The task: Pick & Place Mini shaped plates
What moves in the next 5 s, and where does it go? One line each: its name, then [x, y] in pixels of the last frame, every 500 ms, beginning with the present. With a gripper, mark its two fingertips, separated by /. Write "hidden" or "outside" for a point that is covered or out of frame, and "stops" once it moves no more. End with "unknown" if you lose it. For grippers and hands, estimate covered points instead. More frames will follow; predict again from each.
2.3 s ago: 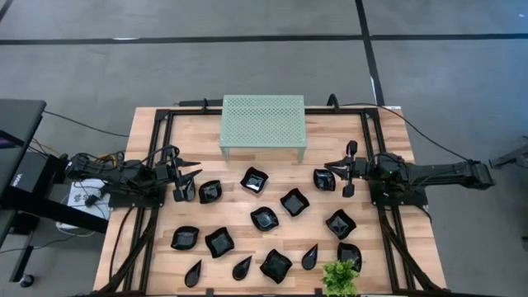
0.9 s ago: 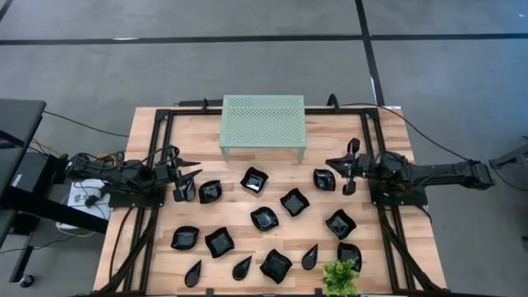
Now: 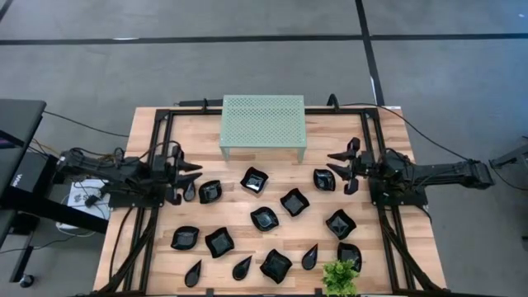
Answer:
black leaf-shaped dish: [210, 191] [210, 191] [210, 191] [210, 191] [210, 191] [215, 187] [228, 177] [240, 166] [238, 129] [232, 120] [238, 121]
robot's left gripper: [203, 168]/[203, 173] [227, 185]/[228, 190] [217, 194]/[218, 199] [213, 195]/[215, 200] [219, 200]/[221, 204] [215, 198]/[217, 203] [215, 198]/[216, 202] [241, 192]/[241, 192] [241, 133]/[241, 133] [238, 127]/[238, 127] [239, 127]/[242, 130]

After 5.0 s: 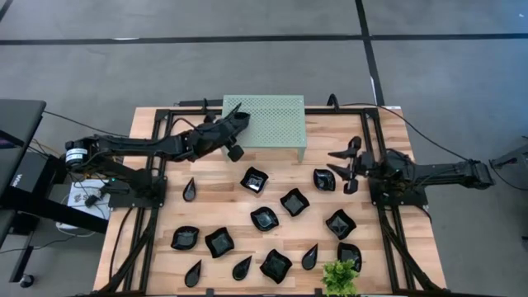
black leaf-shaped dish: [265, 219] [265, 219] [265, 219] [263, 219] [262, 217] [262, 211] [255, 197] [237, 134] [238, 121] stops
robot's left gripper: [239, 127]/[242, 130] [259, 162]/[260, 167] [263, 199]/[264, 204] [260, 221]/[259, 229] [259, 221]/[258, 229] [261, 218]/[261, 219] [257, 215]/[257, 216] [240, 132]/[240, 133] [236, 129]/[237, 130] [239, 126]/[240, 130] [246, 175]/[246, 181]
robot's right gripper: [326, 163]/[327, 153] [327, 162]/[329, 152] [309, 182]/[308, 172] [289, 195]/[288, 184] [282, 192]/[281, 182] [278, 191]/[277, 182] [290, 185]/[290, 175] [298, 186]/[298, 176] [296, 187]/[296, 177] [293, 184]/[293, 175] [291, 184]/[291, 174]

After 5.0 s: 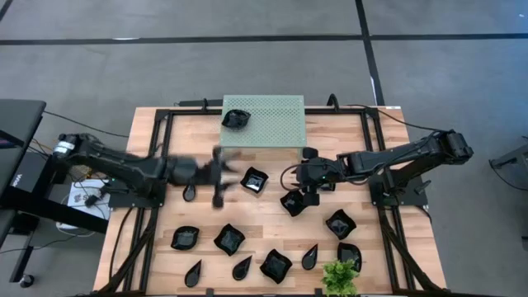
black leaf-shaped dish: [185, 238] [185, 238] [185, 238] [185, 238] [185, 231] [190, 203] [231, 129] [236, 116] stops
robot's left gripper: [246, 175]/[246, 181] [228, 239]/[228, 245] [193, 248]/[196, 252] [192, 244]/[194, 248] [195, 248]/[195, 248] [213, 223]/[213, 223] [242, 148]/[242, 148] [239, 124]/[239, 124] [238, 121]/[239, 123] [263, 146]/[264, 151] [255, 192]/[255, 197]
robot's right gripper: [291, 184]/[291, 174] [290, 184]/[290, 174] [288, 183]/[288, 173] [288, 183]/[288, 173] [288, 183]/[288, 173] [287, 183]/[287, 173] [287, 183]/[287, 173] [288, 183]/[287, 173] [287, 183]/[287, 173] [285, 182]/[285, 172] [291, 198]/[290, 188]

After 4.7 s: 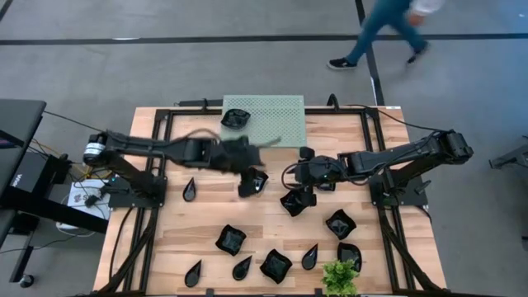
black square dish: [341, 224] hidden hidden hidden [341, 224] [341, 224] [341, 224] [339, 223] [335, 221] [334, 222] [312, 197]
robot's left gripper: [265, 167]/[266, 172] [248, 196]/[249, 201] [245, 197]/[246, 202] [247, 197]/[248, 202] [248, 197]/[249, 202] stops
robot's right gripper: [286, 186]/[286, 175] [298, 206]/[299, 196] [333, 228]/[333, 218] [339, 235]/[339, 225] [339, 232]/[339, 228] [328, 228]/[328, 227] [328, 237]/[329, 229] [329, 241]/[331, 232] [333, 235]/[335, 228] [335, 232]/[335, 232] [315, 228]/[315, 228]

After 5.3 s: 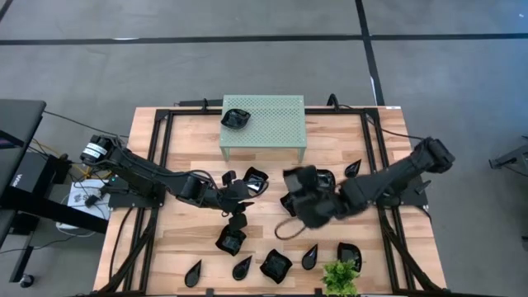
black square dish: [296, 178] [295, 123] stops
black square dish: [295, 202] [295, 202] [295, 202] [295, 202] [295, 202] [295, 202] [296, 202] [294, 196] [290, 179] [296, 125] [295, 115]
robot's right gripper: [296, 192]/[296, 191] [294, 136]/[294, 136] [291, 132]/[291, 130] [291, 136]/[290, 129] [296, 173]/[294, 165] [301, 217]/[298, 210] [301, 217]/[298, 210] [301, 213]/[301, 212] [296, 194]/[296, 193] [298, 129]/[298, 129] [295, 126]/[295, 124]

